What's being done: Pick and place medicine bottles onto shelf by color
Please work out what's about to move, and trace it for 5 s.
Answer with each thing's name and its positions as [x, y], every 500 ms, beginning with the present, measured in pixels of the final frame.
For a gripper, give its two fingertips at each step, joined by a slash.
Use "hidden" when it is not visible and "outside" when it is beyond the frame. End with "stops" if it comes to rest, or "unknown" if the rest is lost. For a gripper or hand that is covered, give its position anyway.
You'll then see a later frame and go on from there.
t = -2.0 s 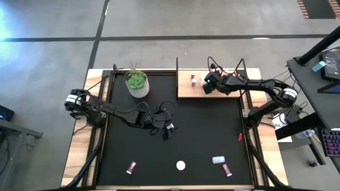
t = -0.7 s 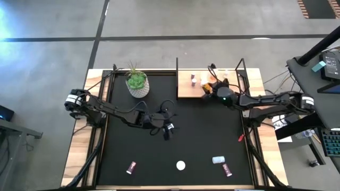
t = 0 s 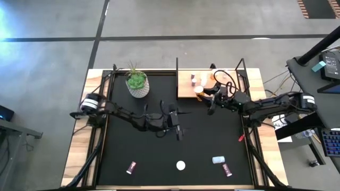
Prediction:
orange bottle with white cap: [200, 93] [197, 94] [194, 101] [194, 104] [193, 105] [194, 107] [194, 109] [193, 109] [193, 111] [192, 117] [191, 123]
left gripper: [190, 128]/[192, 112] [191, 128]/[191, 112] [196, 116]/[189, 103] [197, 112]/[190, 101] [197, 113]/[191, 101] [197, 114]/[192, 103] [196, 115]/[193, 106] [195, 114]/[194, 107] [194, 116]/[193, 110] [192, 123]/[191, 116] [190, 129]/[189, 122]
right gripper: [198, 97]/[202, 91] [195, 97]/[200, 92] [194, 105]/[197, 97] [193, 108]/[196, 100] [193, 109]/[195, 101] [193, 112]/[195, 102] [193, 115]/[193, 103] [193, 116]/[191, 103] [195, 117]/[193, 104] [198, 118]/[196, 107] [197, 120]/[196, 110]

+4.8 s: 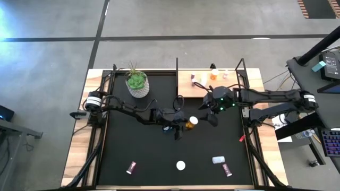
orange bottle with white cap: [191, 123] [191, 123] [190, 124] [190, 124] [190, 123] [189, 122] [190, 122] [190, 119] [194, 115] hidden hidden
left gripper: [190, 128]/[189, 121] [190, 129]/[189, 122] [189, 129]/[189, 122] [189, 129]/[188, 122] [189, 129]/[188, 122] [189, 128]/[188, 121] [189, 128]/[188, 121] [190, 126]/[188, 117] [191, 122]/[190, 109] [191, 119]/[190, 108] [191, 118]/[189, 108]
right gripper: [199, 119]/[198, 109] [195, 122]/[193, 112] [191, 125]/[189, 115] [191, 125]/[189, 115] [191, 124]/[189, 116] [192, 122]/[190, 116] [193, 122]/[190, 116] [194, 120]/[191, 114] [199, 116]/[196, 110] [206, 105]/[204, 99] [213, 92]/[212, 85]

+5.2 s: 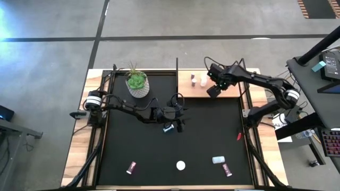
left gripper: [190, 118]/[189, 108] [190, 118]/[189, 108] [190, 119]/[188, 108] [189, 119]/[188, 109] [189, 120]/[187, 109] [189, 120]/[187, 109] [186, 123]/[185, 112] [179, 131]/[178, 120] [171, 134]/[169, 123] [168, 133]/[165, 123] [168, 132]/[165, 125]
right gripper: [216, 86]/[215, 80] [214, 82]/[212, 75] [214, 81]/[212, 75] [214, 82]/[212, 74] [215, 82]/[212, 73] [218, 80]/[213, 71] [217, 90]/[214, 80] [217, 115]/[214, 104] [216, 131]/[213, 121] [214, 134]/[211, 124] [214, 134]/[211, 124]

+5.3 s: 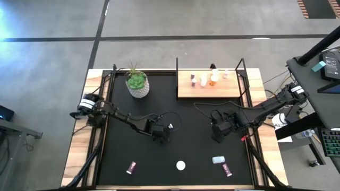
blue bottle with white cap: [168, 128] [175, 128] [193, 125] [195, 125] [196, 125] [195, 129] [196, 127] [198, 123] stops
left gripper: [168, 131]/[165, 126] [175, 132]/[173, 126] [193, 128]/[192, 124] [194, 128]/[193, 123] [195, 128]/[194, 123] [195, 129]/[194, 123] [192, 128]/[191, 123] [191, 127]/[190, 121] [196, 129]/[192, 121] [199, 128]/[193, 121] [200, 126]/[195, 121]
right gripper: [214, 134]/[211, 124] [212, 133]/[210, 122] [207, 135]/[205, 124] [202, 132]/[202, 120] [199, 129]/[199, 118] [200, 128]/[200, 117] [205, 127]/[205, 116] [211, 127]/[210, 116] [215, 126]/[214, 115] stops

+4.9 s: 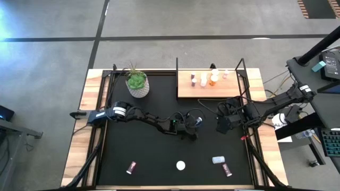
blue bottle with white cap: [198, 122] [199, 125] [200, 128] [201, 129] [202, 129] [203, 128] [206, 124] [209, 115] hidden hidden hidden
left gripper: [200, 125]/[194, 121] [200, 128]/[196, 123] [200, 131]/[197, 126] [200, 133]/[198, 127] [201, 132]/[199, 126] [201, 132]/[199, 125] [200, 134]/[198, 123] [195, 135]/[193, 121] [183, 135]/[184, 122] [174, 133]/[177, 121] [169, 130]/[172, 119]
right gripper: [217, 126]/[216, 115] [213, 128]/[211, 117] [209, 131]/[207, 120] [206, 132]/[204, 122] [206, 132]/[205, 123] [206, 131]/[205, 124] [208, 127]/[207, 121] [210, 118]/[210, 112] [205, 101]/[204, 95] [198, 91]/[199, 86] [196, 87]/[196, 81]

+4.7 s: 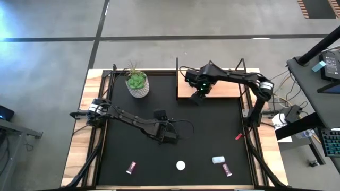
blue bottle with white cap: hidden hidden hidden hidden hidden hidden [203, 91] [212, 108] [206, 117] [204, 117] [202, 118]
left gripper: [171, 131]/[174, 119] [167, 130]/[171, 118] [162, 129]/[167, 118] [161, 129]/[166, 118] [161, 129]/[166, 118] [164, 129]/[168, 118] [178, 126]/[179, 115] [201, 123]/[198, 114] [203, 125]/[201, 116] [202, 123]/[201, 116] [202, 121]/[200, 116]
right gripper: [197, 89]/[197, 83] [195, 86]/[196, 80] [195, 85]/[197, 79] [195, 85]/[196, 79] [195, 84]/[196, 78] [198, 86]/[199, 80] [205, 94]/[206, 88] [213, 111]/[214, 106] [208, 119]/[208, 114] [207, 120]/[206, 114] [206, 120]/[205, 115]

